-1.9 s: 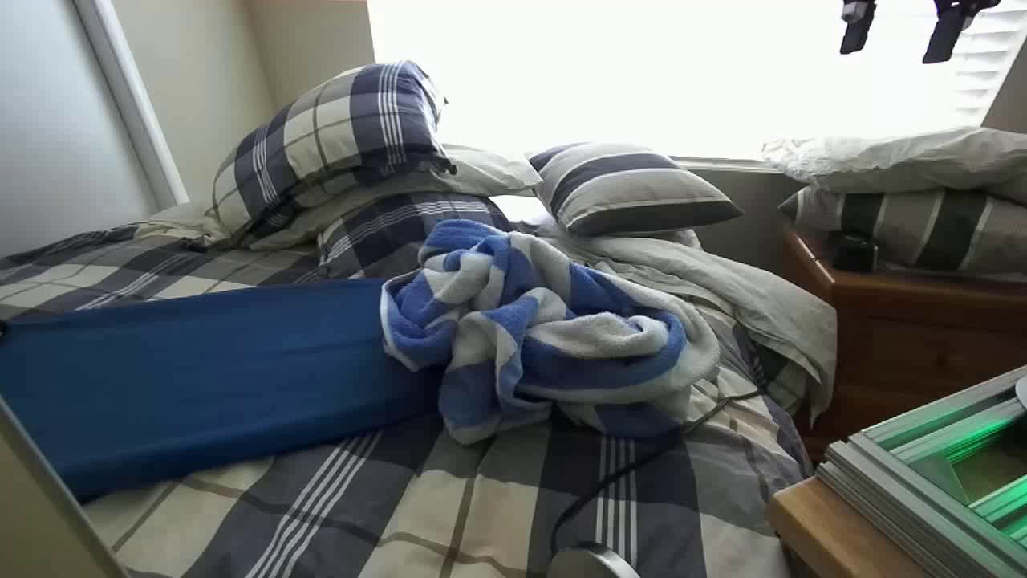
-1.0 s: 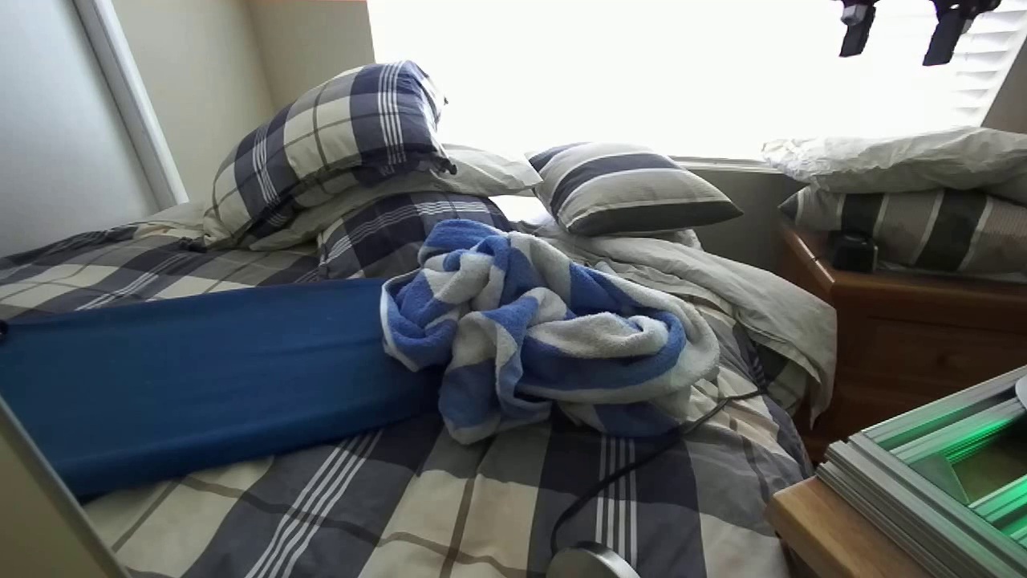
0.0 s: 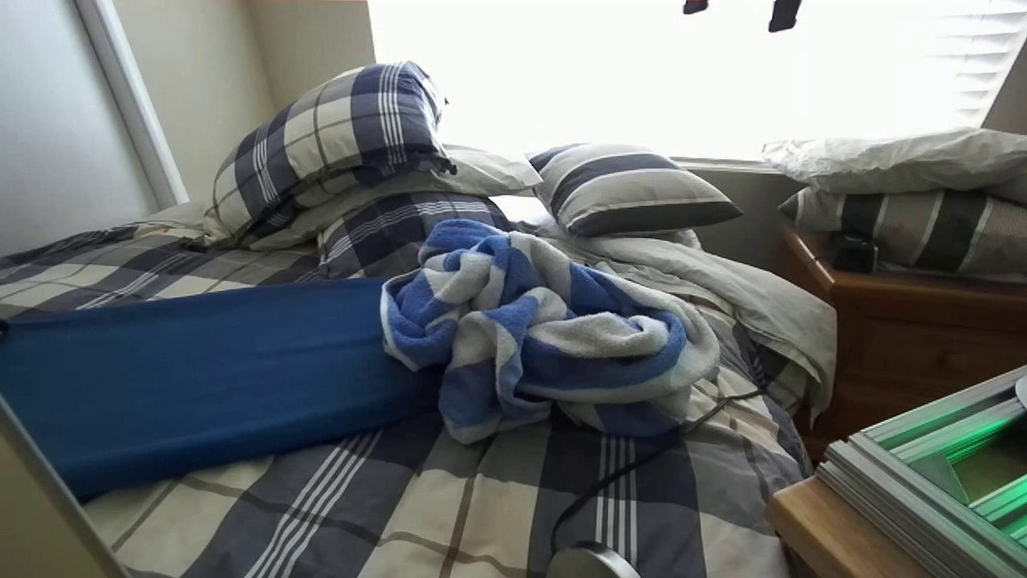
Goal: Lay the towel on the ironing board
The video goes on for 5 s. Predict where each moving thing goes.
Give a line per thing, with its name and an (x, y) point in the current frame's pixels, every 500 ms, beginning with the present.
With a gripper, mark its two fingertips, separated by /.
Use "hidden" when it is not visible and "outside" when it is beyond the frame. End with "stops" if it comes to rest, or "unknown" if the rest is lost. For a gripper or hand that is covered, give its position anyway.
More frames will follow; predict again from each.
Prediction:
gripper: (775, 30)/(695, 15) (680, 84)/(599, 80) (680, 77)/(599, 72) (680, 94)/(594, 91) (639, 174)/(526, 179) (538, 250)/(451, 242) (515, 298)/(437, 298) (516, 296)/(439, 297) (528, 310)/(450, 314) (540, 332)/(461, 338) (529, 353)/(475, 357)

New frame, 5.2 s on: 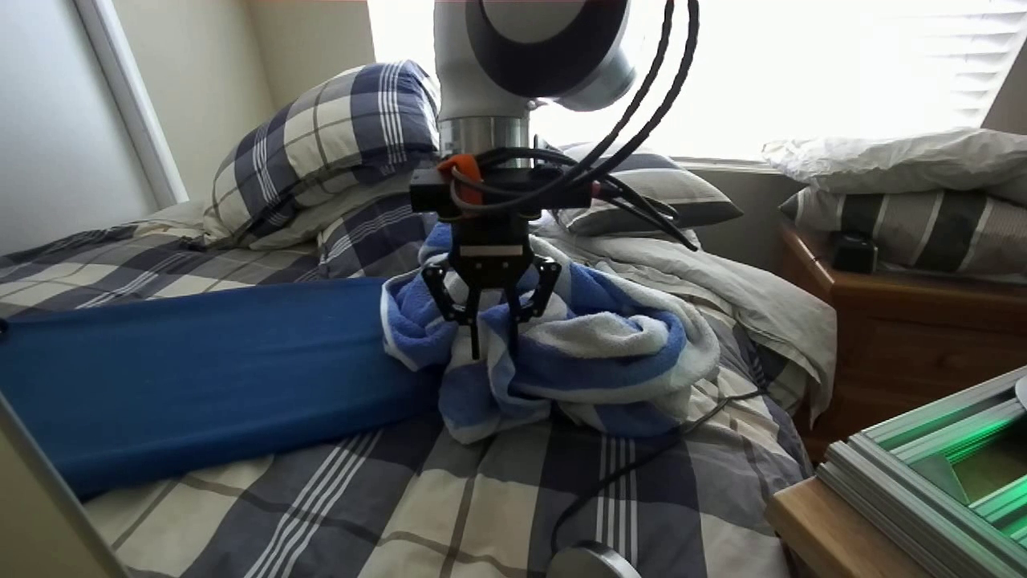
blue and white striped towel: (542, 329) (542, 328) (528, 320) (479, 218) (465, 196) (430, 194) (394, 192) (347, 193) (260, 202) (239, 232) (242, 308)
gripper: (514, 356)/(477, 358) (484, 346)/(479, 346) (466, 232)/(461, 232) (431, 25)/(425, 23) outside outside outside outside outside outside outside

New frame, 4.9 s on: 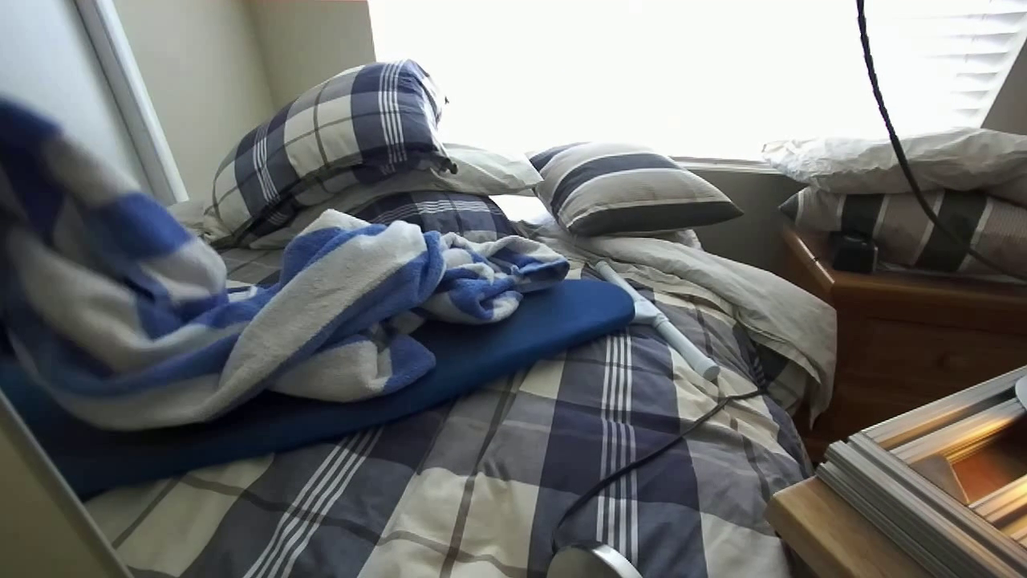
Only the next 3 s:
blue and white striped towel: (234, 300) (262, 326) stops
gripper: outside outside outside outside outside (405, 24)/(339, 23) (455, 68)/(400, 77)

